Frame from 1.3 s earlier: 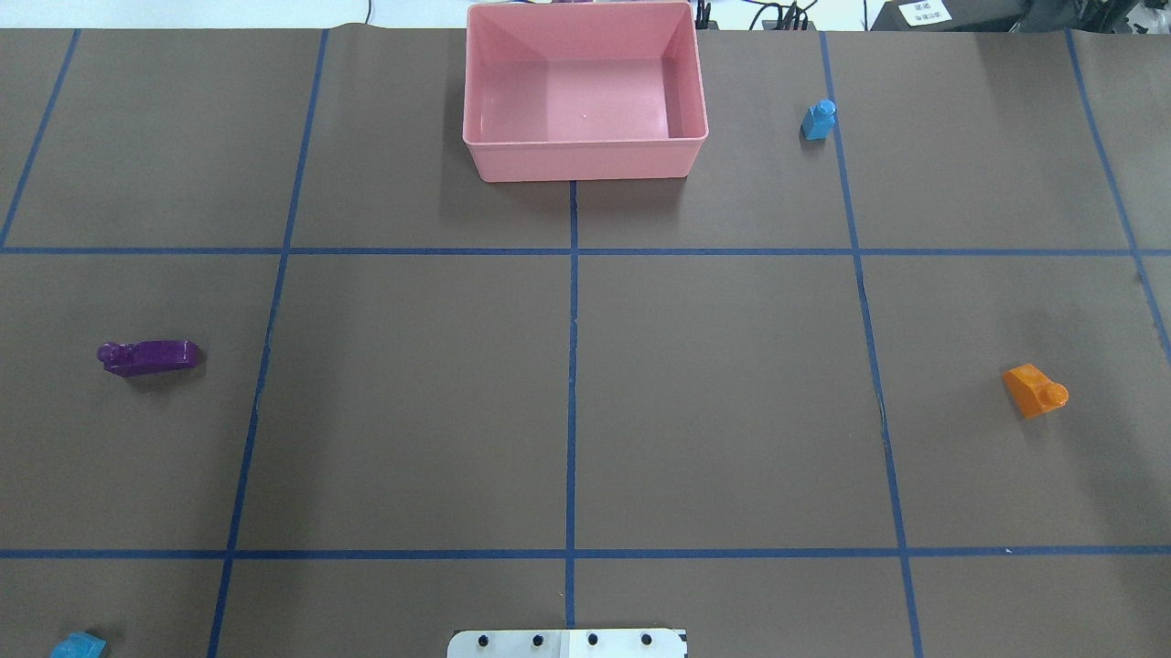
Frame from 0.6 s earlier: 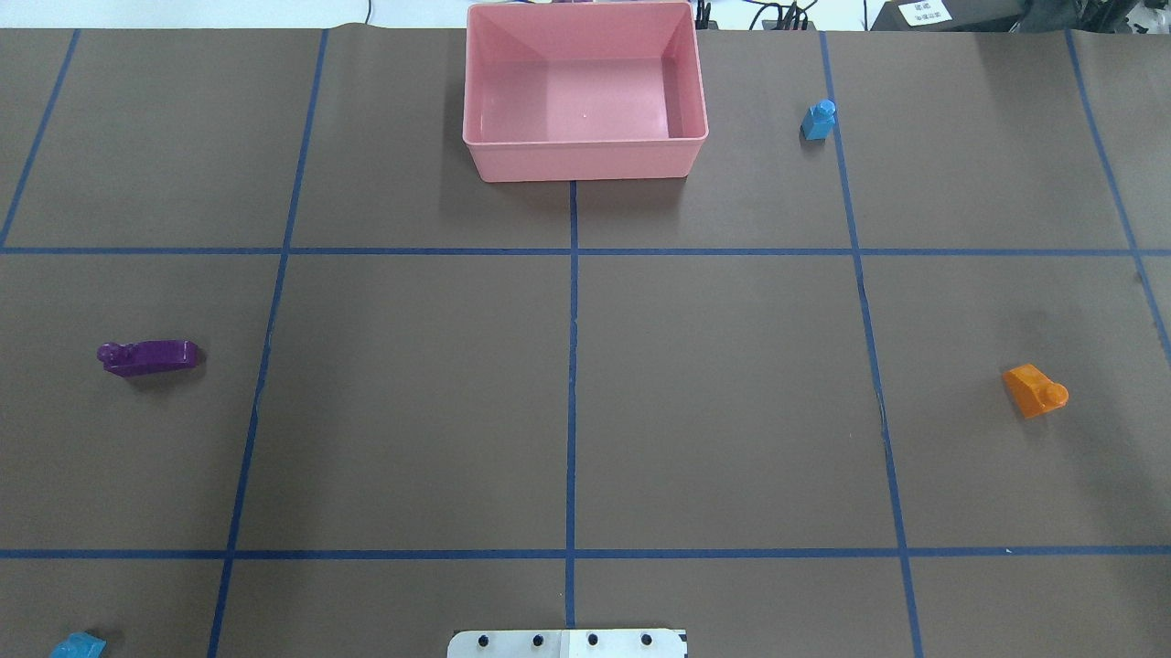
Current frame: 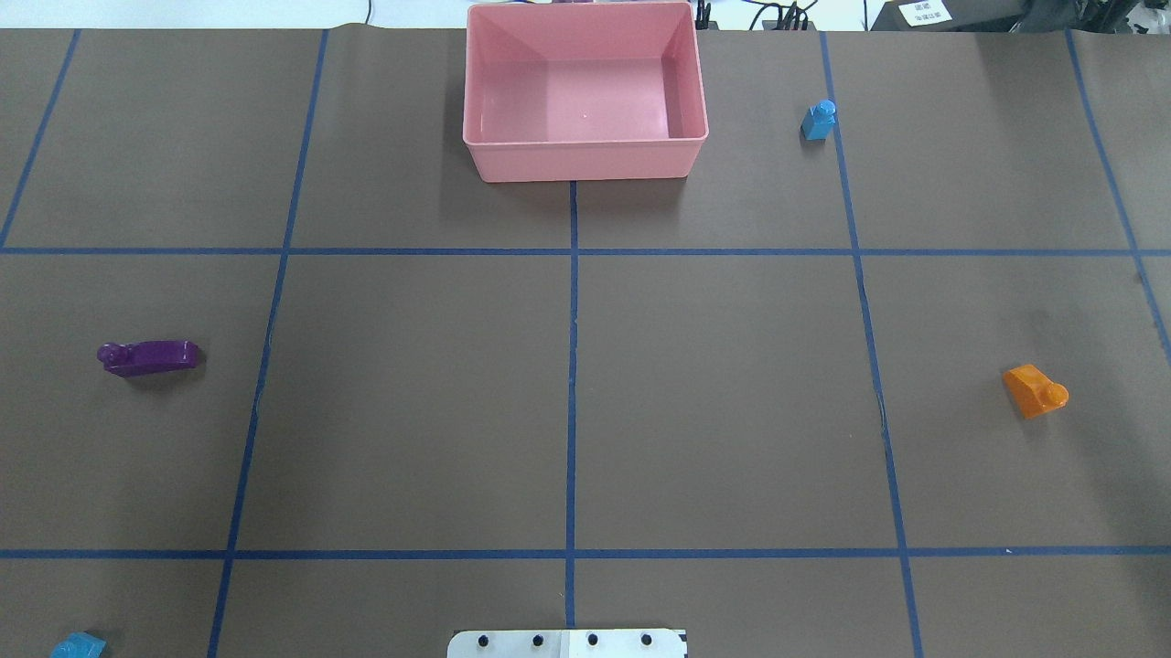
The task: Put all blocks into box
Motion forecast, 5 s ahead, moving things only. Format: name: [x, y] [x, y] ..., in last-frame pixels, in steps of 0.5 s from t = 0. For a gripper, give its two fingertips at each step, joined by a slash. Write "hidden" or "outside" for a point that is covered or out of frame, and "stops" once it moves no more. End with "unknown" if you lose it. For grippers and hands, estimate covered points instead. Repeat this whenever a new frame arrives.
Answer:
orange block: [1034, 389] [1034, 389] [1034, 389] [1034, 389] [1034, 389] [1021, 376] [936, 285] [851, 193] [760, 111] [684, 74] [657, 68]
robot's right gripper: outside outside [1117, 330]/[1169, 309] [1041, 374]/[1102, 359] [1020, 392]/[1083, 378] [1021, 396]/[1054, 387] [995, 367]/[1018, 359] [890, 221]/[913, 218] [744, 106]/[769, 107] [662, 54]/[687, 56] [649, 81]/[672, 80]

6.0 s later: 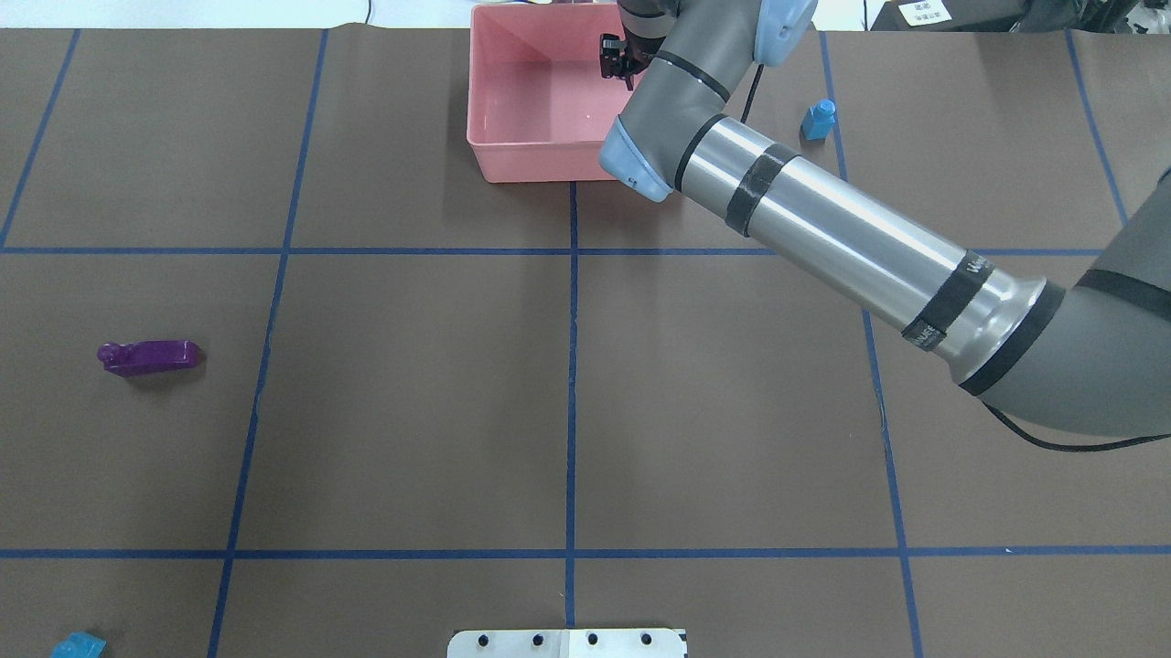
purple block: [148, 356] [148, 356] [148, 356] [148, 356] [148, 356] [148, 356] [148, 356] [151, 354] [176, 330] [217, 294] [351, 189]
robot's left gripper: outside outside outside [13, 302]/[42, 361] [85, 316]/[108, 373] [107, 317]/[129, 371] [118, 323]/[138, 377] [131, 341]/[144, 379] [137, 351]/[145, 370] [190, 313]/[207, 325] [332, 188]/[356, 186]
robot's right gripper: [636, 83]/[701, 79] [667, 56]/[745, 47] [863, 117]/[946, 105] [1013, 175]/[1099, 156] [1027, 184]/[1114, 164] [1025, 183]/[1112, 163] [1020, 180]/[1107, 159] [1019, 179]/[1105, 158] [1018, 178]/[1105, 158] [1017, 175]/[1103, 154] [1002, 166]/[1084, 146]

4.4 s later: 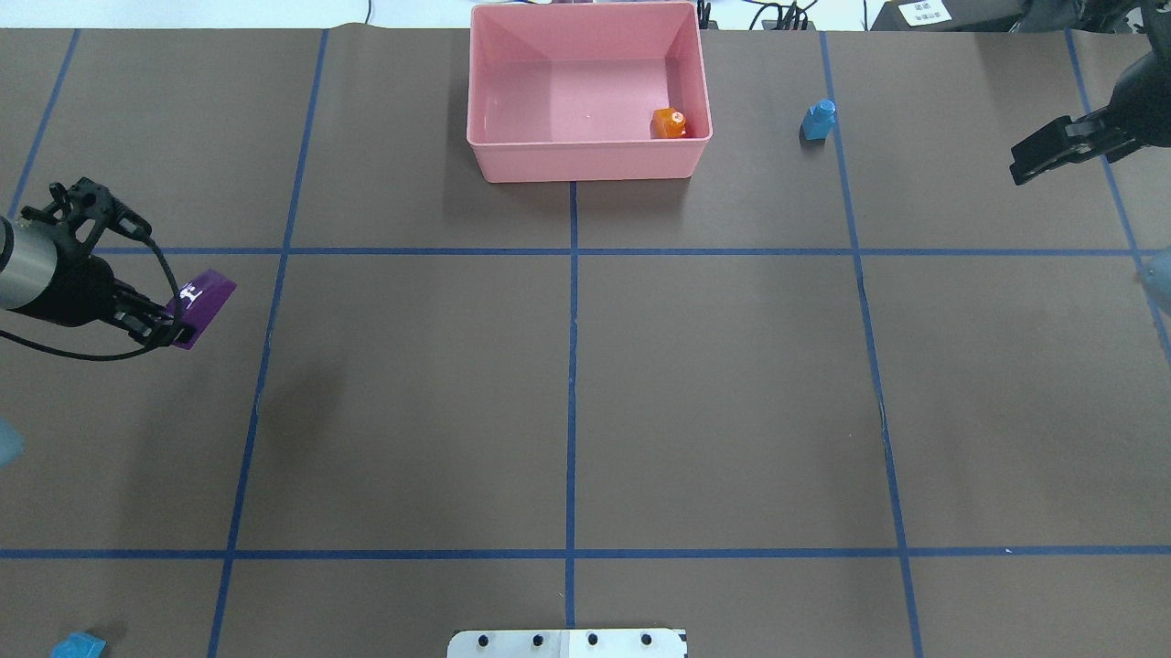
purple block: [198, 309] [332, 204] [467, 99] [527, 90] [557, 118] [565, 126] stops
small blue block: [818, 121] [818, 121] [818, 121] [818, 121] [818, 121] [818, 121] [818, 121] [818, 121] [816, 121] [810, 86] [768, 33]
robot's left gripper: [176, 322]/[192, 336] [311, 209]/[334, 209] [467, 113]/[491, 106] [527, 102]/[550, 95] [528, 119]/[579, 107] [497, 149]/[560, 148] [382, 176]/[439, 188] [364, 185]/[420, 199] [363, 186]/[419, 200] [359, 191]/[415, 205] [309, 190]/[361, 209]
robot's right gripper: [1017, 176]/[1104, 155] [1007, 169]/[1090, 149] [951, 140]/[1028, 121] [890, 125]/[958, 108] [854, 127]/[918, 112] [831, 111]/[894, 103] [808, 106]/[868, 101] [794, 117]/[852, 113] [795, 127]/[831, 124] [799, 91]/[821, 90] [769, 14]/[793, 16]

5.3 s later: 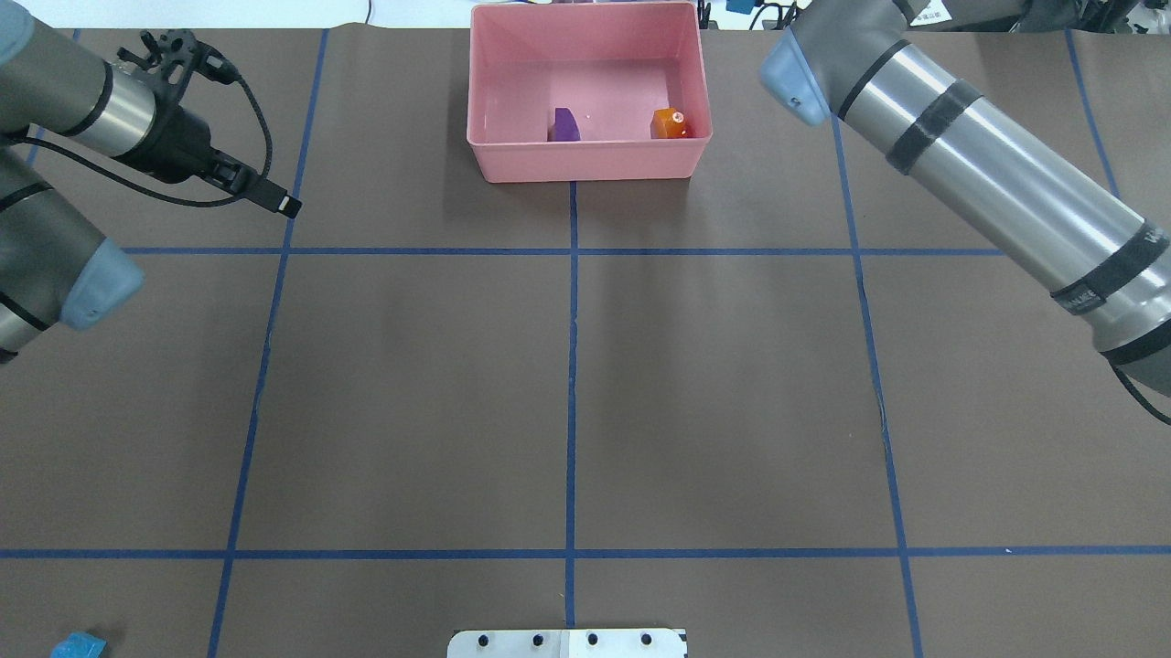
small blue block: [741, 2] [672, 42] [619, 108] [604, 126] stops
robot's left gripper: [253, 188]/[298, 213] [184, 207]/[221, 241] [159, 229]/[195, 264] [95, 271]/[134, 310] [24, 374]/[68, 421] [53, 497]/[97, 546] [38, 597]/[90, 643] [46, 642]/outside [58, 652]/outside stops
robot's right gripper: outside/[755, 0] [655, 37]/[679, 43] [627, 65]/[664, 74] [616, 46]/[684, 59] [686, 60]/[763, 69] [824, 94]/[913, 95] [942, 131]/[1037, 129] [995, 137]/[1091, 134] stops

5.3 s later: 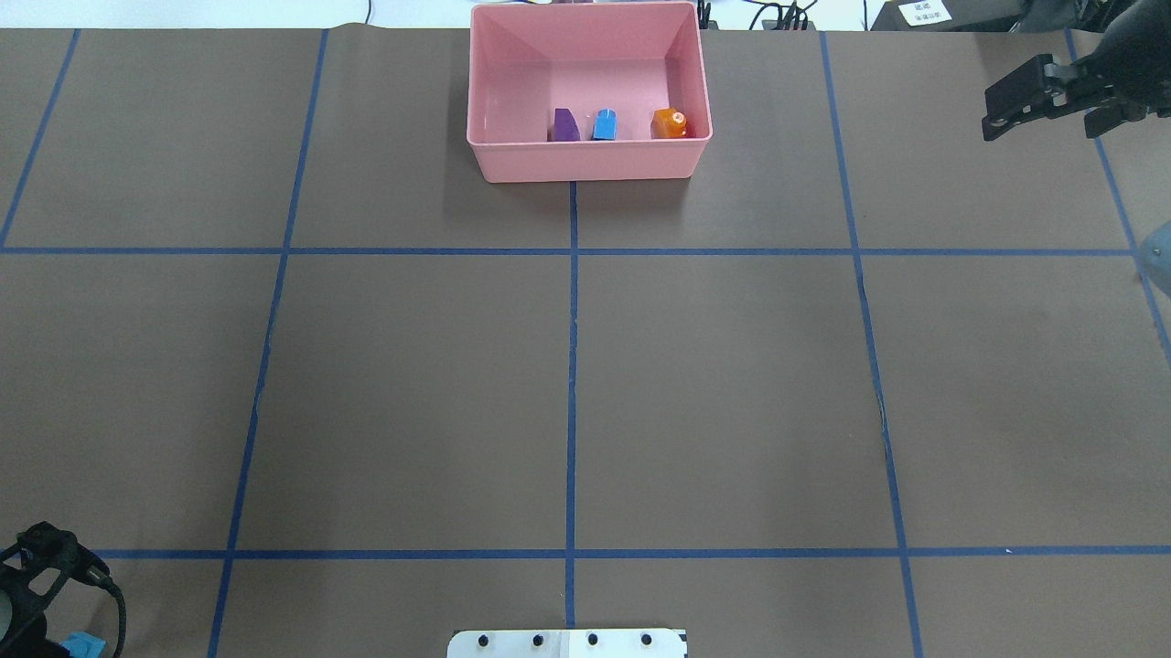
long blue studded block: [77, 649] [82, 649] [114, 624] [207, 505] [322, 351] [437, 196] [486, 120] [523, 56] [525, 98] [523, 115] [523, 115]
robot's left gripper: [57, 655]/outside [63, 656]/outside [97, 629]/[118, 644] [223, 491]/[244, 502] [327, 333]/[352, 341] [429, 147]/[457, 150] [476, 48]/[504, 48] [510, 9]/[536, 7] [512, 28]/[555, 24] [473, 70]/[543, 66] [345, 158]/[411, 174]
robot's right gripper: [988, 132]/[1084, 129] [987, 132]/[1083, 129] [990, 134]/[1086, 129] [1002, 139]/[1097, 131] [1027, 144]/[1123, 131] [1099, 174]/outside outside outside outside outside outside

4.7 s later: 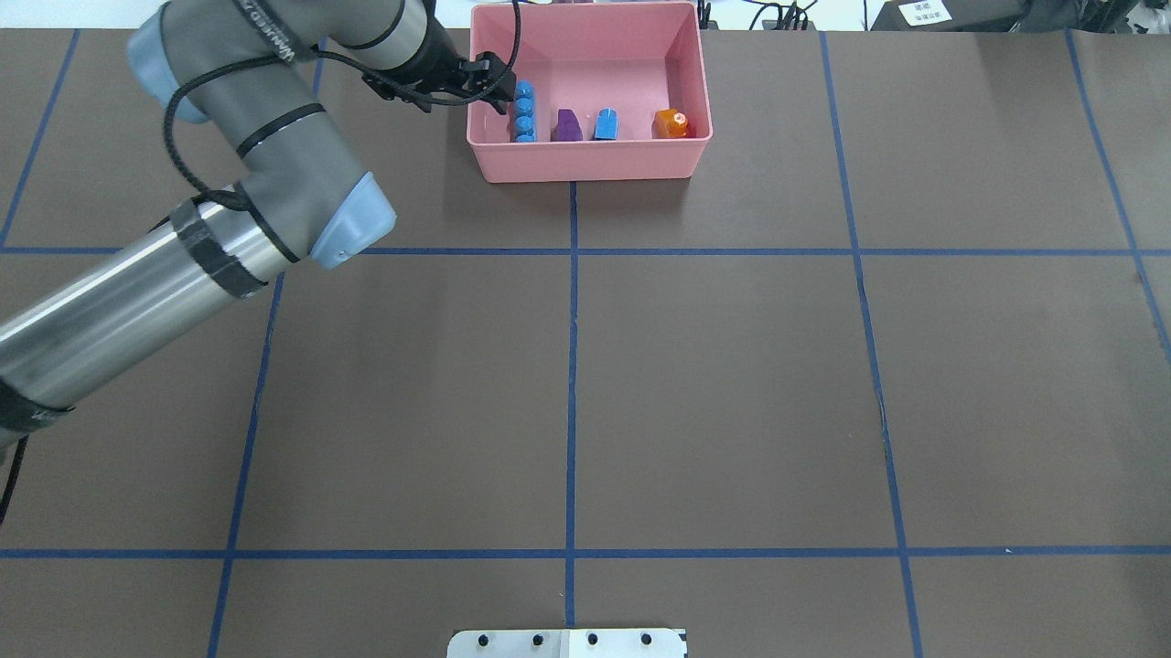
robot's left gripper: [432, 106]/[501, 108] [263, 180]/[328, 206] [177, 181]/[237, 213] [177, 174]/[237, 208] [179, 165]/[241, 201] [186, 155]/[247, 193] [187, 146]/[249, 184] [185, 143]/[247, 181] [182, 139]/[245, 178] [178, 140]/[241, 179] [172, 147]/[235, 185]

